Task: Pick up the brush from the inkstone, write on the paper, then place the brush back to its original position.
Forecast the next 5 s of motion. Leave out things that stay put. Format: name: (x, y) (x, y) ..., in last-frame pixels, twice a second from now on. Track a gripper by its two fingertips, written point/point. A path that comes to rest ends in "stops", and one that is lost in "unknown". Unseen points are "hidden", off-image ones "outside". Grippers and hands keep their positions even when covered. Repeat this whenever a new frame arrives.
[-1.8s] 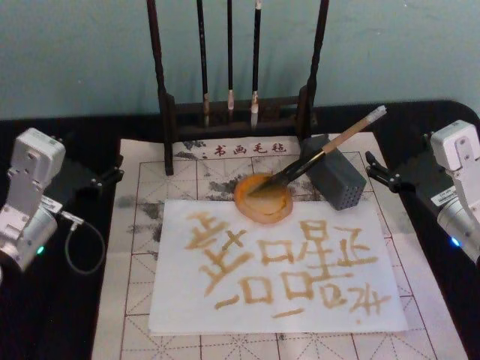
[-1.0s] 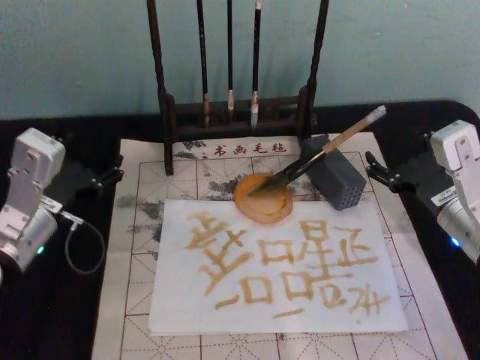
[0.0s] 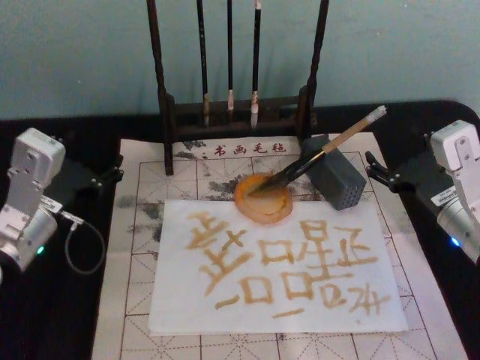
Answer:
robot's right gripper: (369, 153)/(413, 128) (369, 153)/(413, 128) (367, 155)/(411, 132) (354, 156)/(394, 146) (349, 144)/(384, 149) (347, 135)/(376, 152) (343, 123)/(368, 145) (339, 115)/(358, 141) (336, 109)/(354, 137) (331, 108)/(349, 136) (330, 107)/(348, 136)

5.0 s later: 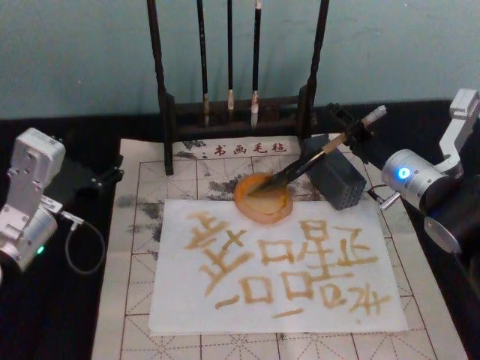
large calligraphy brush with wooden handle: (317, 153) (317, 153) (317, 153) (318, 148) (320, 143) (322, 131) (323, 120) (321, 120) (322, 131) (326, 144) (334, 161)
robot's right gripper: (330, 107)/(348, 136) (331, 108)/(347, 134) (335, 115)/(343, 128) (338, 119)/(341, 125) (340, 116)/(343, 121) (343, 95)/(347, 99) (334, 73)/(340, 75) (321, 80)/(328, 78) (318, 91)/(324, 88) (318, 111)/(324, 105) (327, 125)/(333, 119)

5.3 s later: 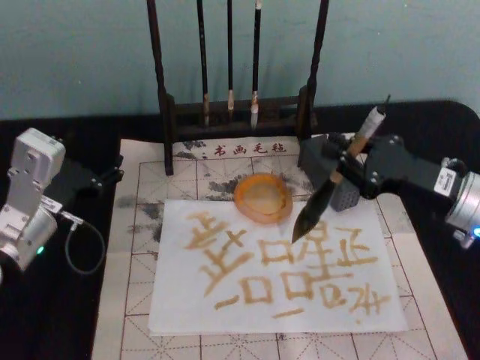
large calligraphy brush with wooden handle: (336, 177) (327, 207) (321, 220) (315, 229) (312, 233) (313, 240) (318, 249) (324, 260) (328, 268) (331, 253) (332, 214)
robot's right gripper: (326, 144)/(331, 137) (316, 176)/(320, 168) (308, 194)/(312, 185) (302, 200)/(306, 191) (298, 204)/(301, 195) (298, 212)/(301, 202) (303, 222)/(306, 212) (308, 233)/(311, 223) (312, 243)/(315, 232) (318, 244)/(320, 233) (321, 186)/(325, 176)

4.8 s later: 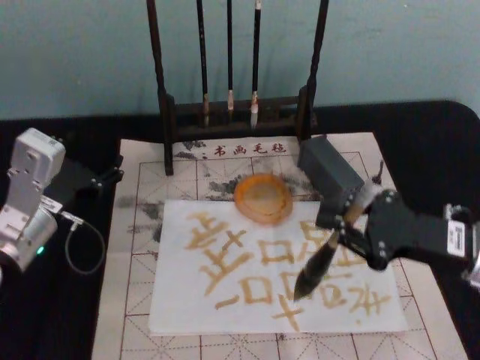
large calligraphy brush with wooden handle: (333, 241) (330, 175) (325, 127) (322, 120) (317, 134) (313, 146) (312, 150) (311, 151) (312, 153) stops
robot's right gripper: (320, 216)/(323, 206) (325, 135)/(330, 129) (332, 76)/(337, 76) (336, 78)/(341, 81) (335, 98)/(339, 103) (332, 111)/(336, 116) (331, 117)/(335, 122) (331, 119)/(336, 125) (330, 117)/(337, 126) (324, 110)/(341, 132) (322, 107)/(344, 135)

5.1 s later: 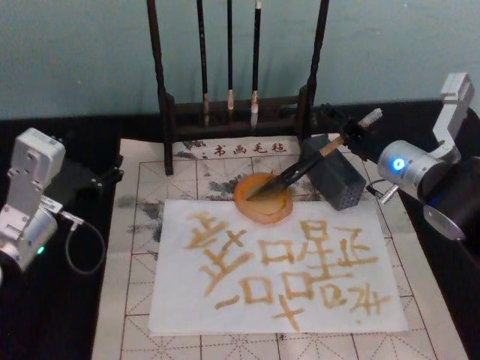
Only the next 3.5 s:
robot's right gripper: (323, 108)/(345, 135) (333, 124)/(359, 145) (319, 156)/(353, 150) (303, 189)/(337, 167) (298, 204)/(331, 176) stops

